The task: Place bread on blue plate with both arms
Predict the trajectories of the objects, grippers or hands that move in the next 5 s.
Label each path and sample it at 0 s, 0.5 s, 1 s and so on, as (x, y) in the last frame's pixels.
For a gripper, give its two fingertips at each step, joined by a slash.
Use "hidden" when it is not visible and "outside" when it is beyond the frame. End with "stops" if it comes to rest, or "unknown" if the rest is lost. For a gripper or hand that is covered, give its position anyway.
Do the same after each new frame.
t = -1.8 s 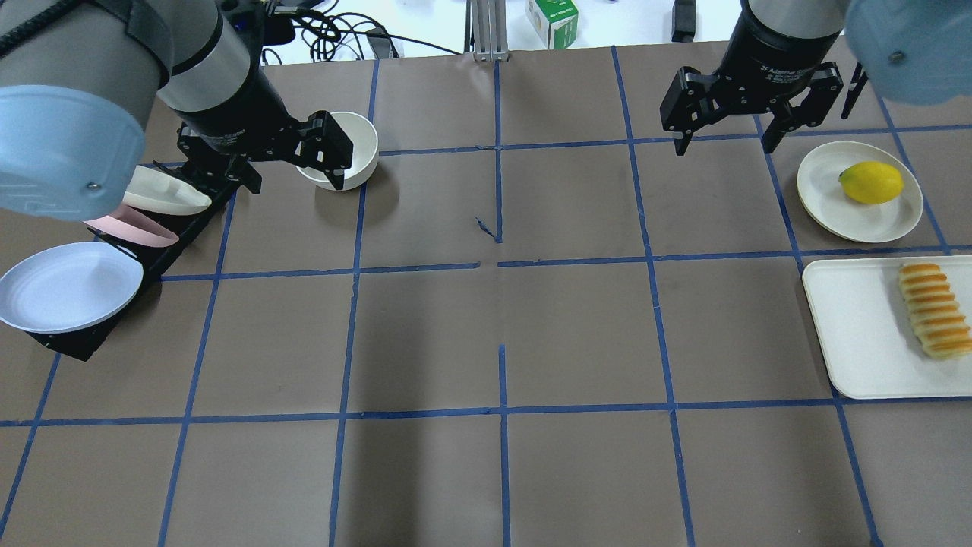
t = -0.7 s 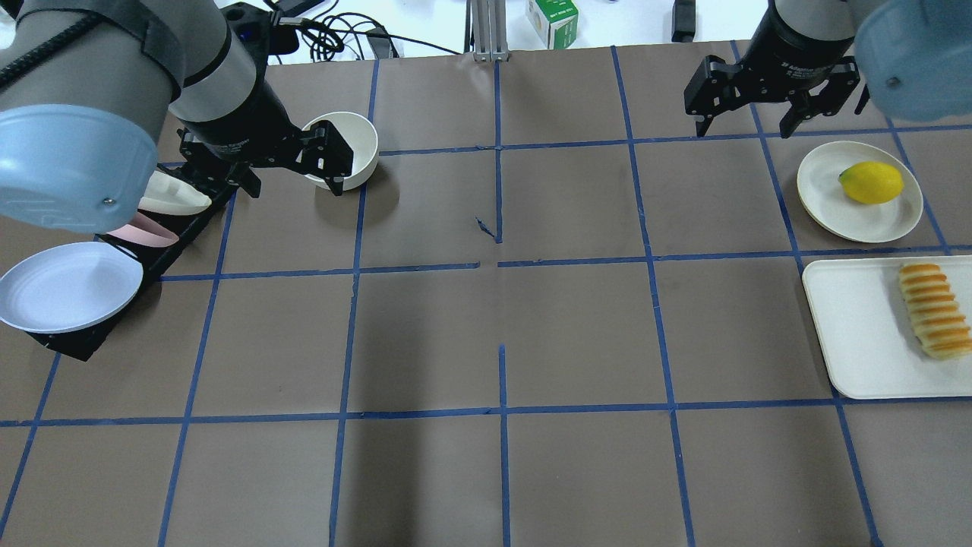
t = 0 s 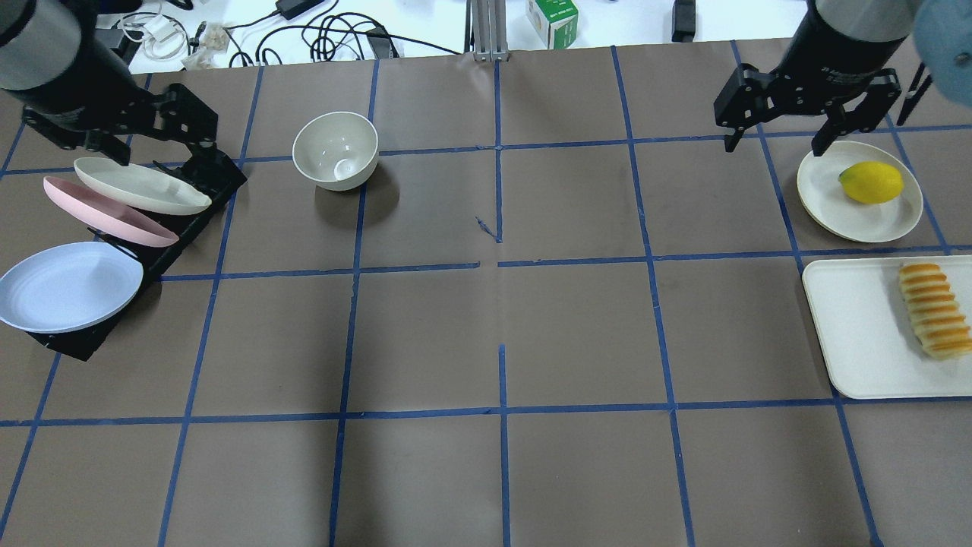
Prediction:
blue plate: (70, 287) (70, 287) (70, 287) (70, 287) (70, 287) (69, 287) (67, 287) (61, 284) (47, 287) (33, 290) (109, 273)
ridged golden bread: (936, 310) (936, 310) (936, 310) (936, 310) (936, 310) (936, 310) (936, 310) (936, 310) (944, 294) (952, 278) (931, 265)
robot's left gripper: (125, 164)/(206, 159) outside/(59, 177) outside outside outside outside/(10, 308) outside outside outside outside outside
robot's right gripper: (731, 146)/(812, 151) (814, 162)/(898, 173) (911, 220)/outside (917, 266)/outside (913, 286)/(968, 285) (917, 305)/(970, 302) (917, 309)/(967, 306) (923, 315)/(949, 313) (948, 301)/(954, 301) (959, 284)/(967, 284) (942, 268)/(948, 268)

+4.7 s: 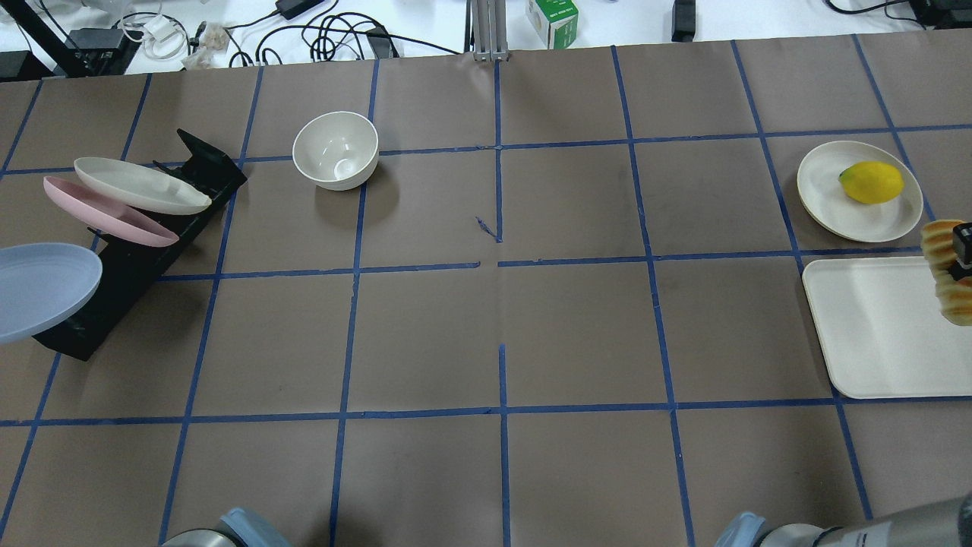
blue plate: (27, 292) (164, 260) (300, 229) (436, 197) (480, 237) (496, 247) stops
ridged golden bread: (955, 272) (915, 261) (874, 250) (834, 239) (759, 235) (702, 230) (651, 227) (558, 240) (499, 254) (509, 254) (518, 254)
robot's left gripper: outside (59, 262)/(59, 262) (244, 194)/(244, 194) (372, 213)/(372, 213) (419, 254)/(419, 254) (441, 260)/(441, 260) (424, 240)/(455, 225) (376, 190)/(430, 168) (293, 200)/(361, 188) (268, 181)/(343, 172) (261, 177)/(336, 170)
robot's right gripper: (956, 276)/(963, 276) (927, 263)/(934, 263) (889, 250)/(896, 250) (829, 243)/(836, 243) (755, 240)/(762, 240) (695, 229)/(702, 229) (652, 231)/(659, 231) (548, 233)/(554, 234) (489, 247)/(494, 248) (481, 245)/(499, 248) (528, 186)/(587, 192)

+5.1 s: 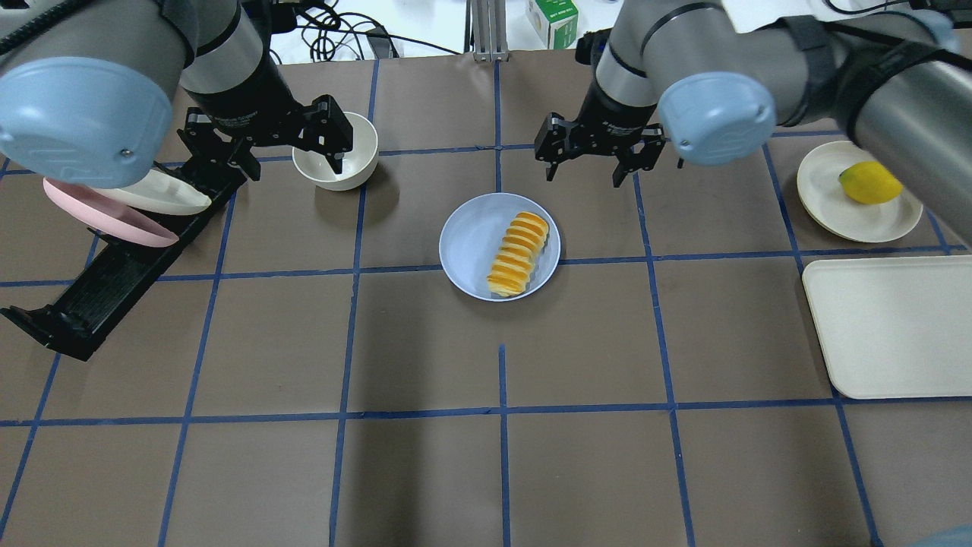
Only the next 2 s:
robot's left gripper: (259, 178)/(334, 170) (256, 193)/(332, 185) stops
robot's right gripper: (552, 176)/(614, 183) (648, 174)/(721, 176) (681, 179)/(761, 176) (670, 176)/(747, 175) (667, 176)/(744, 175)

